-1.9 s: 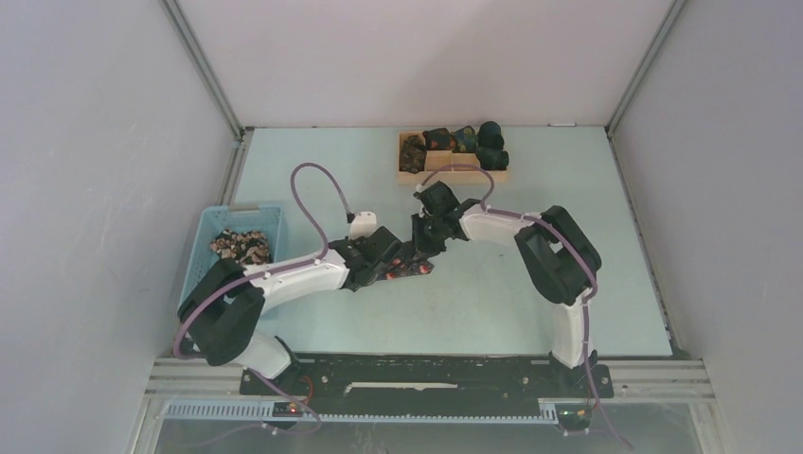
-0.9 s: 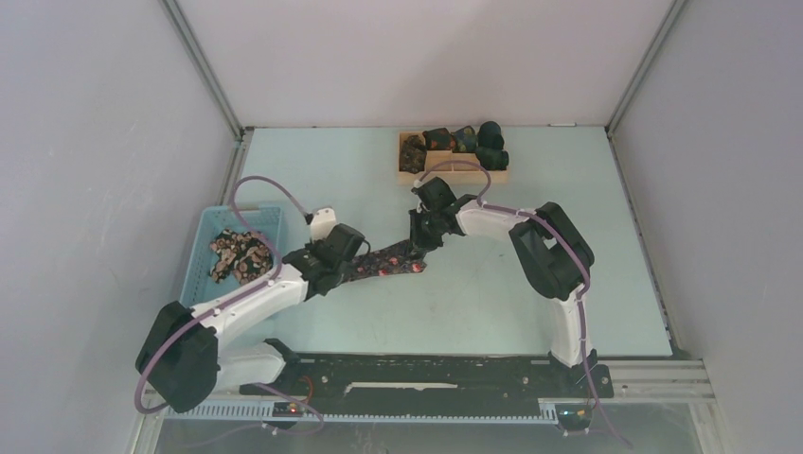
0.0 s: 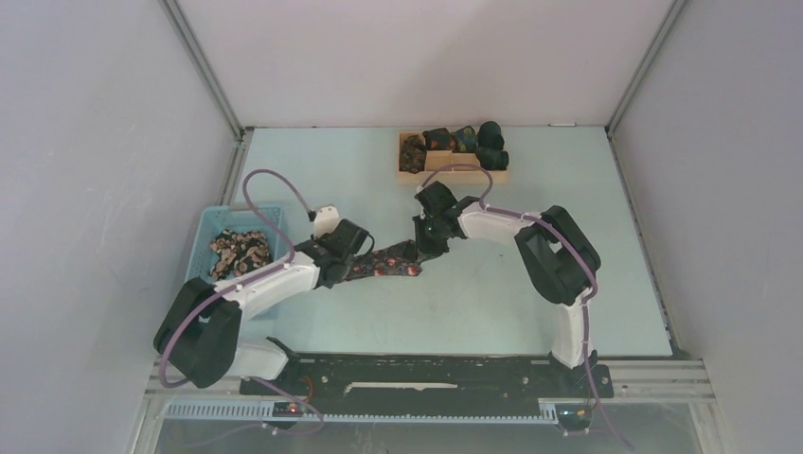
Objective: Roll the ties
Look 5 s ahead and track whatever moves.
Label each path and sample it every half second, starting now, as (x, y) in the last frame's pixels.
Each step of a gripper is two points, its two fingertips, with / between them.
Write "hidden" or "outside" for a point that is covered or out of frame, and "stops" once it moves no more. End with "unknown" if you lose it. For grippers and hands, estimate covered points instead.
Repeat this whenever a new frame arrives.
robot's left gripper: (326, 263)/(330, 262) (333, 261)/(337, 261) (339, 260)/(344, 261) (342, 262)/(354, 263) (349, 261)/(366, 263) (344, 254)/(369, 255) (329, 251)/(361, 249) (294, 260)/(327, 250) (287, 264)/(319, 251) (285, 272)/(314, 257) (306, 275)/(329, 262)
robot's right gripper: (417, 260)/(417, 260) (432, 256)/(433, 256) (437, 252)/(438, 252) (436, 247)/(437, 247) (433, 246)/(434, 246) (417, 242)/(418, 242) (396, 242)/(401, 242) (353, 254)/(372, 251) (344, 267)/(365, 264) (341, 265)/(347, 264) (346, 265)/(352, 266)

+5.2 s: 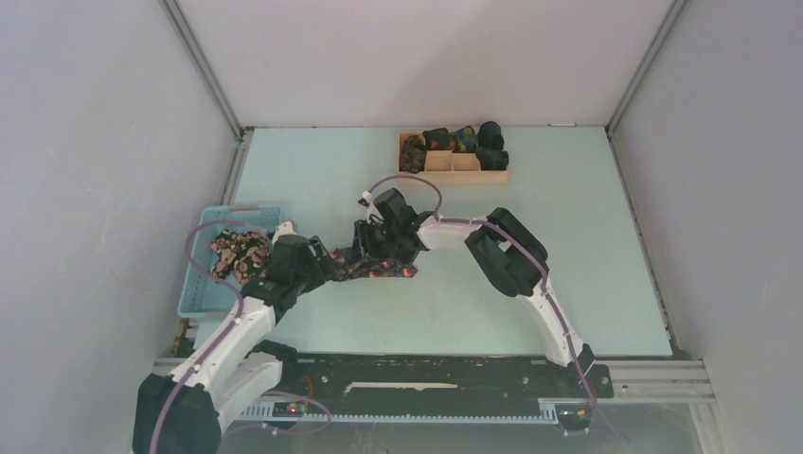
robot's left gripper: (315, 277)/(337, 265) (326, 277)/(343, 267) (337, 266)/(346, 261) stops
robot's right gripper: (348, 266)/(354, 266) (349, 266)/(355, 266) (351, 264)/(357, 265) (375, 254)/(384, 254) (405, 240)/(415, 241) (395, 237)/(404, 238) (385, 241)/(394, 242) (396, 258)/(404, 258) (414, 255)/(422, 256) (423, 251)/(431, 252) (429, 246)/(437, 247)

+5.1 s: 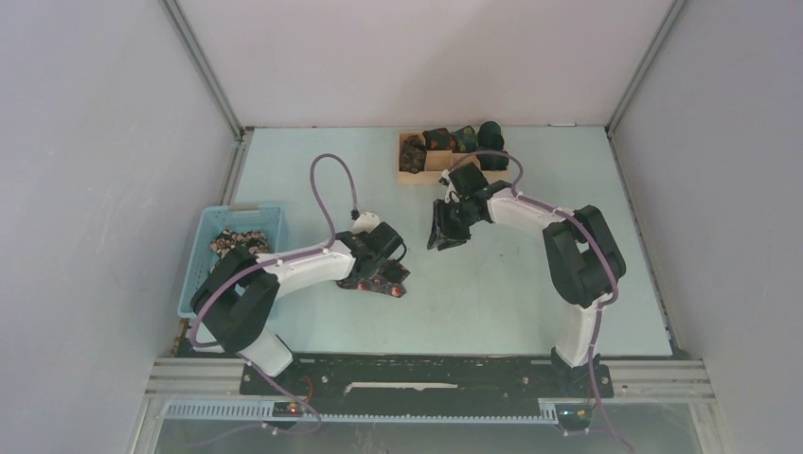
robot's left gripper: (339, 266)/(341, 266) (344, 265)/(346, 265) (351, 265)/(353, 266) (346, 262)/(357, 266) (330, 267)/(349, 270) (346, 303)/(350, 302) (359, 293)/(361, 292) (358, 287)/(360, 286) (357, 287)/(359, 286) (352, 289)/(357, 287) (348, 294)/(355, 291)
robot's right gripper: (430, 247)/(438, 248) (433, 245)/(441, 246) (436, 247)/(444, 248) (428, 244)/(435, 245) (377, 228)/(384, 228) (350, 237)/(354, 238) (347, 255)/(348, 255) (351, 266)/(351, 266) (351, 269)/(352, 269) (355, 263)/(356, 263) (349, 244)/(351, 245)

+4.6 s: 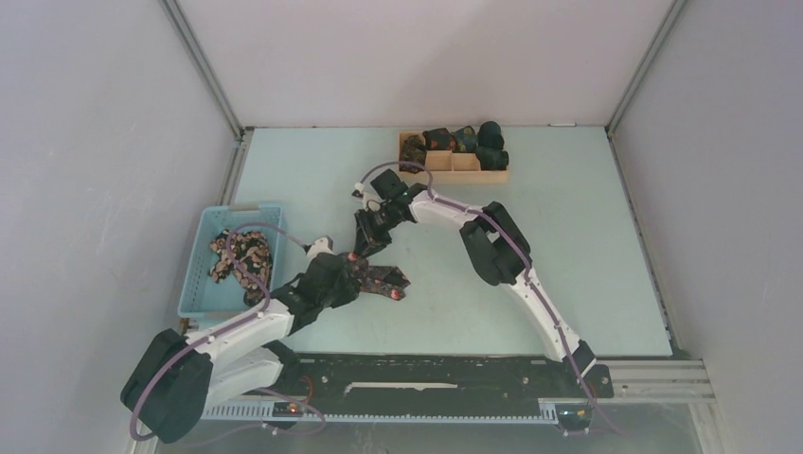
robot's left gripper: (351, 290)/(358, 287) (349, 293)/(356, 291) (354, 287)/(359, 285) (350, 291)/(356, 289) (334, 293)/(358, 284) (316, 277)/(344, 266) (320, 276)/(349, 267) (333, 278)/(356, 271) (344, 275)/(351, 273) (340, 275)/(347, 273) (335, 274)/(343, 275)
robot's right gripper: (355, 259)/(357, 259) (348, 248)/(350, 249) (344, 266)/(345, 266) (346, 252)/(354, 252) (369, 236)/(377, 235) (361, 265)/(363, 265) (363, 275)/(364, 275) (362, 278)/(362, 278) (365, 277)/(365, 277) (403, 244)/(403, 244) (417, 246)/(418, 246)

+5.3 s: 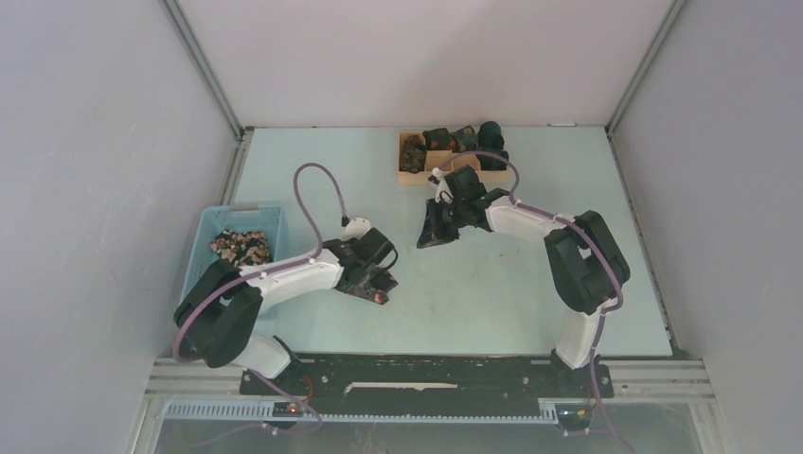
robot's left gripper: (335, 274)/(343, 275) (338, 274)/(346, 276) (349, 277)/(356, 279) (355, 279)/(366, 284) (356, 277)/(378, 286) (355, 266)/(388, 277) (320, 257)/(356, 254) (327, 269)/(359, 262) (337, 273)/(367, 266) (347, 285)/(371, 280) (354, 284)/(369, 281)
robot's right gripper: (419, 245)/(419, 245) (423, 246)/(423, 246) (427, 241)/(427, 241) (430, 239)/(430, 239) (429, 233)/(429, 233) (419, 237)/(419, 237) (390, 260)/(393, 260) (372, 272)/(376, 272) (372, 278)/(374, 278) (373, 277)/(375, 277) (382, 267)/(396, 268)

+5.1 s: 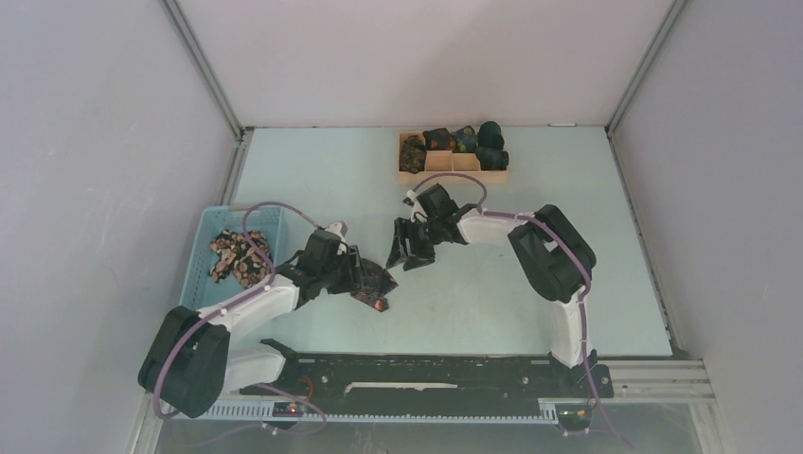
dark floral tie: (371, 283) (372, 283) (369, 283) (367, 283) (367, 279) (373, 264) (391, 241) (417, 197) (441, 152) (440, 146) (439, 142)
robot's left gripper: (355, 284)/(370, 282) (356, 284)/(371, 281) (356, 284)/(371, 282) (353, 284)/(373, 281) (343, 282)/(374, 278) (323, 265)/(356, 259) (305, 267)/(341, 262) stops
robot's right gripper: (388, 267)/(403, 269) (374, 275)/(387, 277) (374, 278)/(378, 279) (373, 278)/(373, 278) (373, 276)/(373, 276) (382, 254)/(382, 254) (401, 236)/(401, 236) (429, 193)/(429, 193) (457, 147)/(457, 147) stops

